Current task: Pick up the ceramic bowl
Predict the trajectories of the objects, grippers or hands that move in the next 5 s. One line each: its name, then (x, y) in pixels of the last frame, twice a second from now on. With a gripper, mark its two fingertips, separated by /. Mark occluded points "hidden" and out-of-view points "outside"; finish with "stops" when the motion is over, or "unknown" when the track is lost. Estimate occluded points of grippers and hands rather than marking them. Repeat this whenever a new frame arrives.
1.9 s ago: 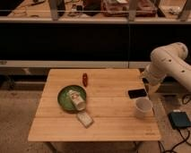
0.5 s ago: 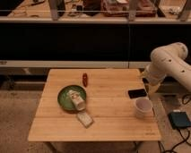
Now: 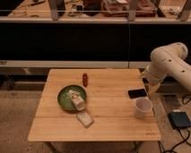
robot's right gripper: (150, 93)/(139, 78) (149, 92)/(138, 77) (139, 78)/(130, 63) (137, 67)/(130, 54) (130, 64)/(123, 53) (114, 73)/(108, 68) (112, 77)/(106, 73) (103, 81)/(93, 79) (97, 85)/(85, 83) (92, 89)/(80, 89) (92, 89)/(80, 89)

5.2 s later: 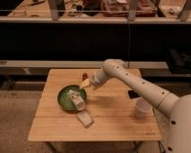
green ceramic bowl: (72, 99) (72, 99) (72, 99) (72, 99) (72, 99) (72, 99) (72, 99) (72, 99) (72, 99) (71, 99) (69, 94)
clear plastic bottle with white label: (77, 100) (77, 100) (77, 100) (76, 100) (76, 101) (75, 101) (75, 101) (75, 101) (75, 101) (74, 101) (70, 97)
robot's right gripper: (93, 89)/(80, 88) (93, 88)/(81, 87) (91, 89)/(79, 89) (91, 92)/(78, 92) (90, 94)/(77, 93) (90, 94)/(77, 93) (90, 94)/(77, 93) (89, 95)/(79, 94) (86, 95)/(77, 95) (84, 96)/(79, 96) (82, 94)/(81, 94)

